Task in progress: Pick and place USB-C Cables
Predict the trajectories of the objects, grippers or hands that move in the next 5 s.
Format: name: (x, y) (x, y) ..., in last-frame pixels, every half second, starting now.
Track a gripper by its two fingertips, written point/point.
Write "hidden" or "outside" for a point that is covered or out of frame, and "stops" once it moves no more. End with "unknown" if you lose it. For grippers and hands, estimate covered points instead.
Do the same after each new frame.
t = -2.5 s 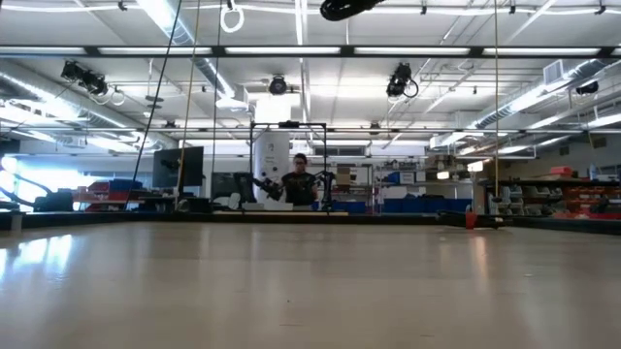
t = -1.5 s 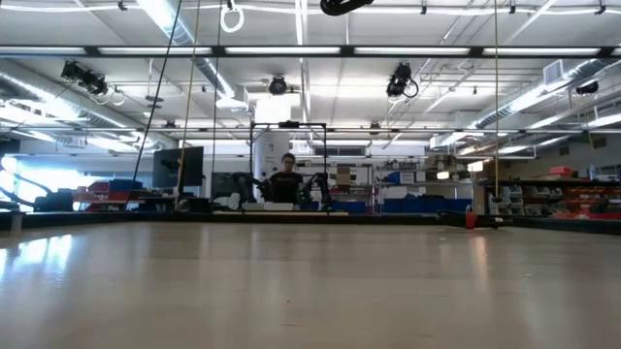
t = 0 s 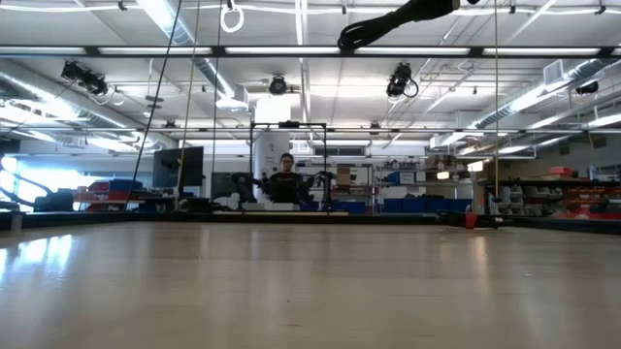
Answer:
black bundled cable: (403, 15) (403, 15) (405, 17) (425, 33) (501, 54) (609, 4) hidden hidden hidden hidden hidden
robot's left gripper: outside outside outside outside (368, 10)/(377, 1) (364, 15)/(374, 3) (376, 49)/(391, 38) (386, 53)/(404, 38) (391, 74)/(408, 62) (394, 76)/(412, 64) (395, 75)/(412, 63)
robot's right gripper: outside outside outside (426, 6)/(425, 8) (523, 53)/(521, 55) outside outside outside outside outside outside

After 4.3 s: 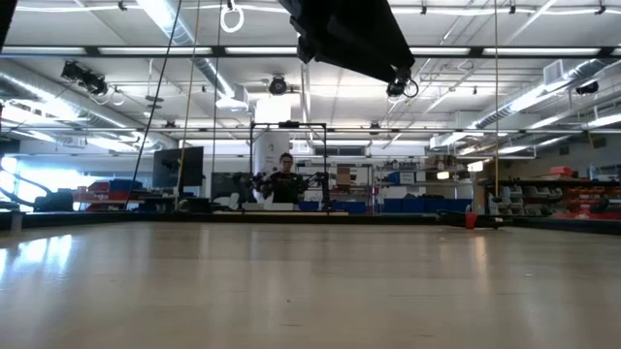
robot's left gripper: (392, 78)/(409, 67) (395, 75)/(412, 64) (394, 76)/(410, 67) (393, 78)/(406, 71) (407, 65)/(421, 53) (450, 12)/outside outside (311, 16)/outside (307, 80)/(310, 63) (305, 89)/(309, 73) (309, 92)/(314, 77)
robot's right gripper: outside outside outside outside (511, 63)/(504, 76) (447, 74)/(451, 80) (450, 96)/(455, 98) (401, 80)/(408, 83) (430, 149)/(435, 149) (445, 161)/(450, 158) (455, 165)/(460, 162)

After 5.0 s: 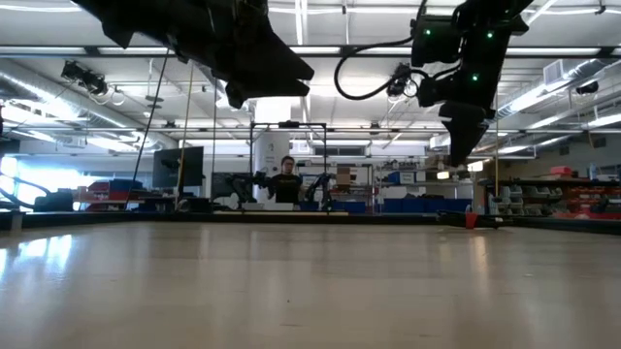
robot's left gripper: (309, 92)/(314, 77) (310, 95)/(315, 81) (310, 97)/(316, 84) (309, 100)/(315, 87) (309, 100)/(315, 87) (309, 104)/(315, 91) (312, 104)/(316, 90) (312, 103)/(317, 88) (314, 100)/(318, 85) (319, 89)/(324, 73) (318, 91)/(322, 76)
robot's right gripper: (455, 165)/(460, 162) (463, 169)/(468, 168) (477, 173)/(480, 171) (478, 173)/(480, 171) (482, 205)/(482, 200) (491, 212)/(489, 205) (497, 212)/(495, 206) (516, 222)/(514, 216) (517, 222)/(514, 220) (448, 191)/(448, 188) (452, 211)/(452, 207)

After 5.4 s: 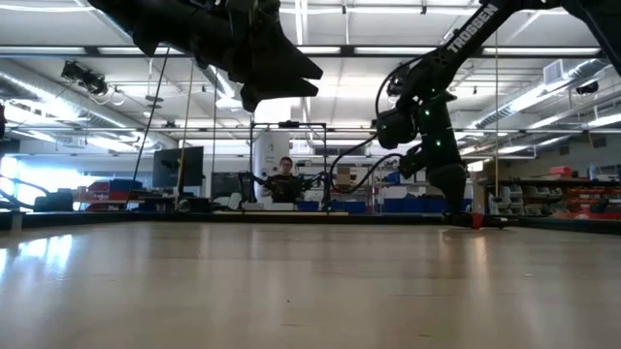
black cable with red strap: (475, 220) (475, 220) (475, 220) (475, 220) (475, 220) (457, 203) (421, 208) (397, 220) (398, 221) (400, 221) (407, 221)
robot's right gripper: (458, 212)/(459, 208) (461, 212)/(462, 208) (458, 213)/(460, 209) (453, 213)/(454, 210) (453, 211)/(453, 210) (443, 192)/(443, 192) (439, 129)/(439, 129) (399, 138)/(397, 138) (398, 210)/(389, 204) (397, 220)/(389, 216) (392, 218)/(391, 218)

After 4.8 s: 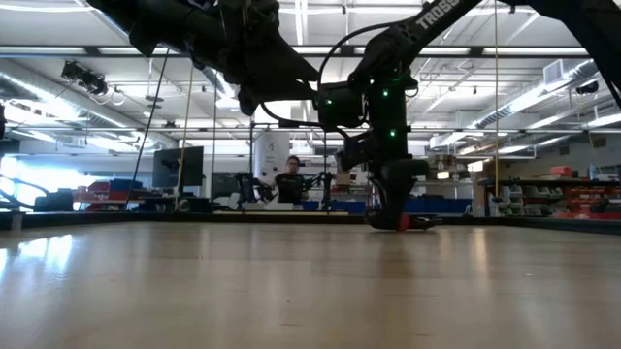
black cable with red strap: (403, 221) (412, 221) (414, 209) (420, 159) (442, 114) (476, 96) (496, 84) (517, 60) (583, 9) (613, 5) hidden
robot's left gripper: (316, 95)/(319, 78) (316, 95)/(319, 78) (316, 95)/(320, 78) (319, 88)/(322, 71) (314, 33)/(313, 14) (315, 26)/(313, 6) (318, 17)/outside (317, 15)/outside (315, 22)/(315, 2) (315, 21)/outside (301, 40)/(300, 16)
robot's right gripper: (393, 219)/(390, 217) (401, 218)/(400, 218) (402, 206)/(401, 205) (404, 150)/(402, 150) (426, 106)/(425, 107) (470, 85)/(468, 86) (481, 72)/(478, 74) (494, 56)/(491, 59) outside outside outside

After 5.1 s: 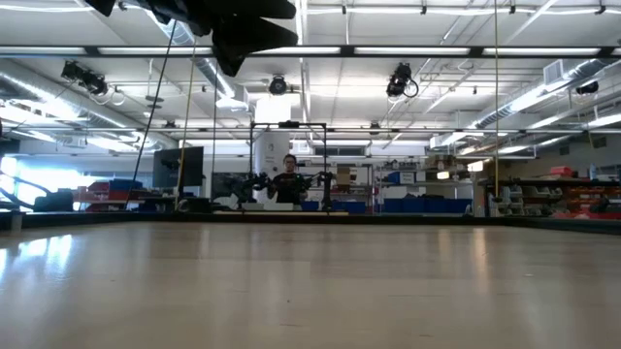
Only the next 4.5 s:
black cable with loose loops: hidden hidden hidden hidden hidden hidden hidden (70, 118) (194, 28) (258, 44)
robot's left gripper: (298, 40)/(296, 15) (218, 75)/(211, 35) outside outside outside outside outside (15, 172)/(17, 168) outside (278, 32)/(279, 31)
robot's right gripper: outside outside outside/(573, 12) (481, 36)/(470, 33) (473, 57)/(459, 50) (494, 55)/(476, 52) (512, 50)/(490, 50) (491, 22)/(466, 27) outside outside

